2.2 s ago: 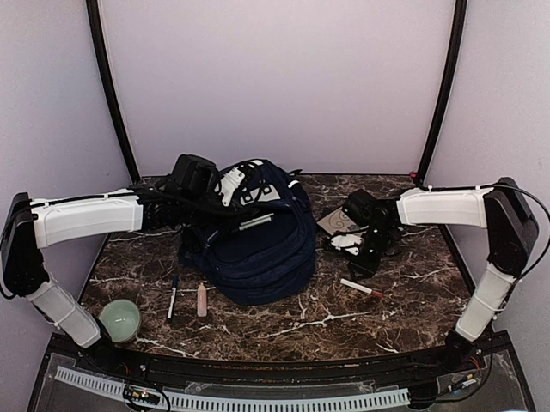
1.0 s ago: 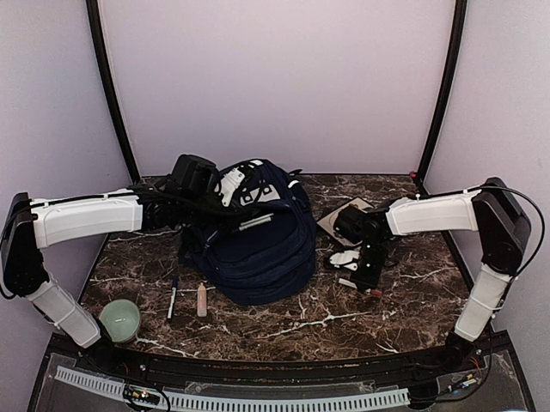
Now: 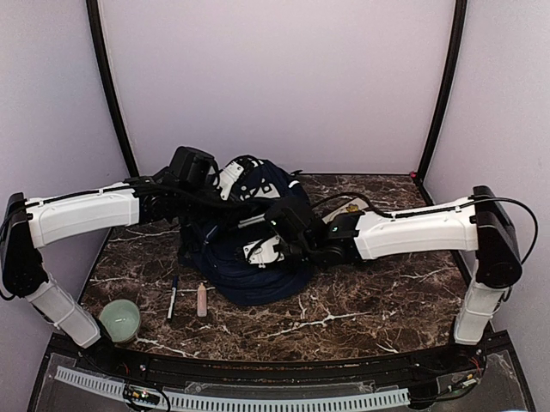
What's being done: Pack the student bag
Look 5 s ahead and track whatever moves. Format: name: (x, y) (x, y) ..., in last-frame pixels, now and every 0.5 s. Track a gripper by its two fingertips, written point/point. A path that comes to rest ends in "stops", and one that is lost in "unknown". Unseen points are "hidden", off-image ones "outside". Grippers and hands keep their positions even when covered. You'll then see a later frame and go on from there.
pink highlighter: (202, 300) (202, 300) (202, 300) (202, 300) hidden hidden hidden hidden hidden (220, 306) hidden
robot's right gripper: (274, 240)/(273, 237) (263, 238)/(262, 235) (259, 228)/(257, 218) (260, 243)/(258, 228) (241, 288)/(241, 276) (201, 320)/(202, 309) (195, 314)/(201, 295) (192, 309)/(200, 292) (229, 322)/(232, 306) (223, 314)/(226, 296) (215, 314)/(220, 296)

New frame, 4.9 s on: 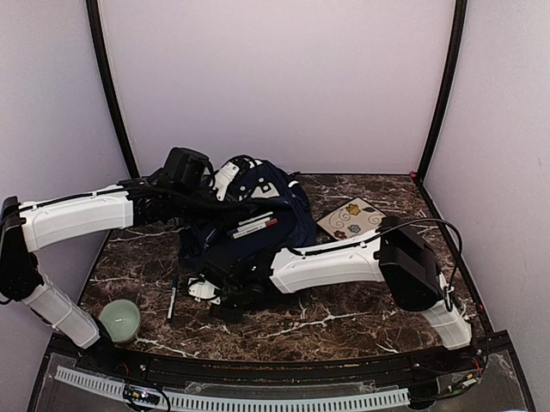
pink highlighter: hidden (222, 315) (259, 317) (307, 319) (308, 321) (292, 287) hidden hidden hidden (249, 231) (252, 229)
robot's right gripper: (216, 314)/(221, 296) (222, 321)/(225, 309) (275, 330)/(275, 322) (319, 324)/(317, 311) (314, 326)/(313, 315) (299, 293)/(298, 285) (275, 245)/(274, 236) (259, 243)/(257, 235) (253, 232)/(251, 225) (255, 234)/(252, 221) (266, 241)/(261, 223)

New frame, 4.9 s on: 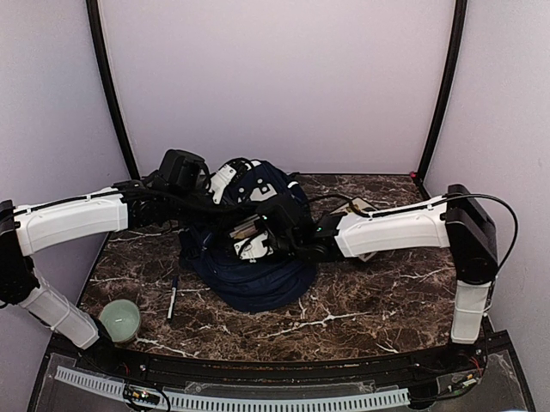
white marker with blue cap: (173, 298) (173, 298) (173, 298) (173, 298) (173, 298) (173, 298) (173, 298) (173, 298) (173, 296) (173, 293) (191, 281)
robot's left gripper: (245, 214)/(246, 215) (246, 214)/(247, 215) (247, 216)/(248, 216) (247, 216)/(248, 217) (219, 206)/(238, 214) (159, 247)/(175, 247) (163, 285)/(174, 284) (168, 292)/(179, 291) (171, 297)/(177, 297) (173, 298)/(176, 298) (207, 267)/(210, 267)
robot's right gripper: (265, 240)/(260, 223) (276, 244)/(274, 224) (284, 212)/(289, 189) (271, 228)/(275, 207) (272, 209)/(273, 206) (272, 212)/(272, 209) stops

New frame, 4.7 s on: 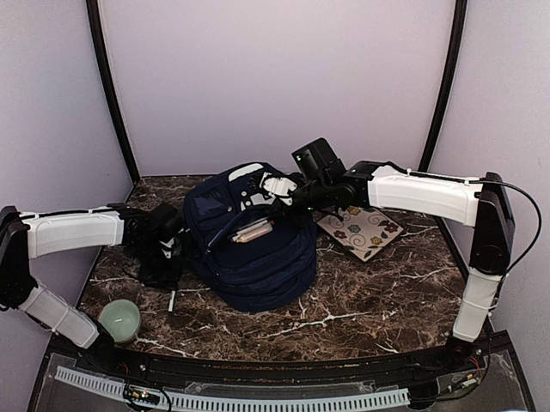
white marker with blue cap: (174, 292) (208, 271) (242, 250) hidden (256, 245) (256, 248) (256, 251) (257, 253) hidden hidden hidden
robot's left gripper: (174, 289)/(177, 289) (230, 256)/(233, 257) (257, 240)/(259, 242) (257, 233)/(259, 236) (259, 232)/(262, 238) (258, 235)/(263, 244) (230, 235)/(236, 246) (199, 259)/(205, 270) (201, 258)/(207, 272) (205, 266)/(210, 275) (207, 270)/(208, 271)
robot's right gripper: (270, 213)/(271, 211) (270, 214)/(271, 211) (273, 212)/(274, 210) (273, 212)/(274, 210) (277, 215)/(278, 213) (275, 216)/(276, 214) (278, 227)/(279, 224) (294, 257)/(294, 242) (302, 272)/(298, 255) (300, 266)/(297, 248) (282, 252)/(282, 237)

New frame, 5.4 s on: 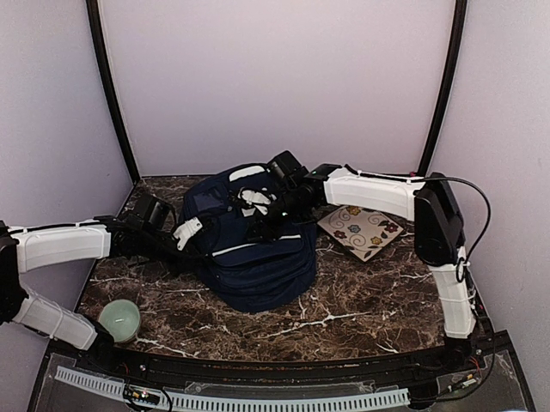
robot's left gripper: (205, 263)/(205, 264) (208, 274)/(209, 276) (231, 289)/(232, 290) (254, 288)/(257, 293) (242, 269)/(247, 281) (224, 265)/(232, 278) (222, 270)/(230, 282) (225, 272)/(233, 283) (224, 274)/(231, 285) (227, 275)/(234, 286) (239, 292)/(245, 300)
robot's right gripper: (244, 242)/(248, 232) (224, 252)/(228, 245) (220, 252)/(225, 246) (225, 248)/(230, 243) (279, 216)/(285, 211) (270, 277)/(275, 269) (258, 289)/(264, 281) (253, 293)/(262, 285) (256, 290)/(263, 285) (257, 287)/(265, 284) (259, 283)/(267, 282)

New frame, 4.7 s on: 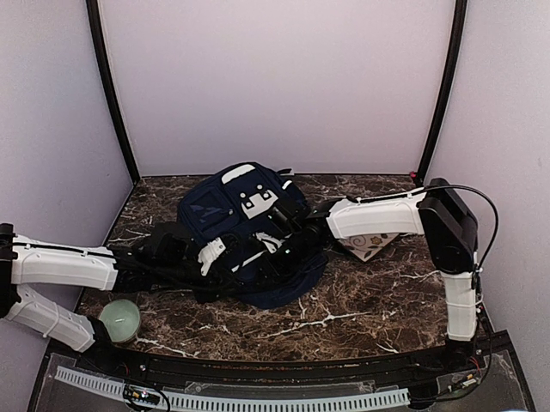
robot's left gripper: (234, 279)/(240, 289) (242, 294)/(247, 303) (245, 300)/(249, 308) (238, 283)/(243, 293) (240, 263)/(246, 277) (255, 263)/(258, 275) (255, 265)/(256, 267) (252, 264)/(253, 266) (241, 263)/(242, 265) (236, 262)/(237, 265) (233, 259)/(235, 263)
robot's right gripper: (256, 286)/(265, 283) (261, 283)/(267, 282) (263, 284)/(266, 283) (270, 269)/(271, 268) (271, 270)/(272, 269) (272, 267)/(272, 267) (274, 267)/(275, 267) (302, 258)/(303, 258) (321, 234)/(322, 234) (311, 227)/(311, 227) (303, 218)/(305, 217)

